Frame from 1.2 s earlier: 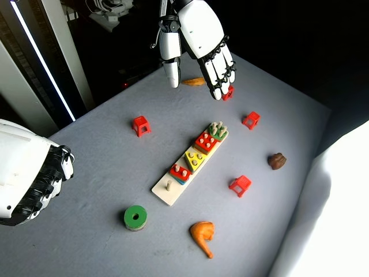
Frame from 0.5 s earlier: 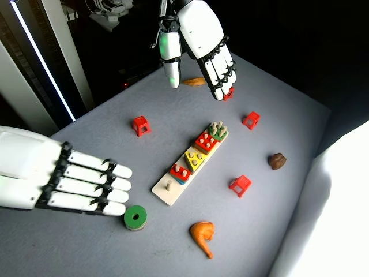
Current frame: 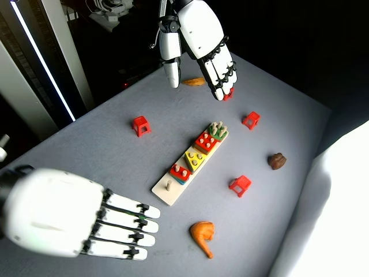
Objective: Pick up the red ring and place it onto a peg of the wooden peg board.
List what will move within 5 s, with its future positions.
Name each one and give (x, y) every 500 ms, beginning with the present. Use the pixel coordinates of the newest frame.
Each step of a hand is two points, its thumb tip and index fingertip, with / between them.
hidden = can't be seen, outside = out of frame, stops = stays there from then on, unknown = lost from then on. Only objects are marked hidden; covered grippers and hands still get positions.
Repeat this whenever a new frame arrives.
left robot hand: (107, 202)/(160, 214) (118, 206)/(160, 215) (129, 209)/(160, 217) (130, 211)/(154, 217) (128, 212)/(146, 217) (133, 209)/(150, 214) (153, 193)/(171, 199) (160, 176)/(178, 181) (162, 176)/(180, 180) stops

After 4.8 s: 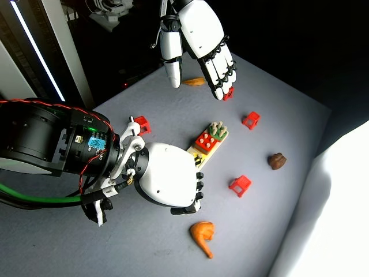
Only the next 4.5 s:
left robot hand: (165, 177)/(183, 179) (164, 176)/(182, 179) (162, 177)/(180, 179) (165, 180)/(184, 182) (163, 178)/(195, 177) (155, 173)/(185, 176) (149, 172)/(179, 177) (125, 164)/(153, 184) (75, 171)/(80, 202) (59, 182)/(51, 203)

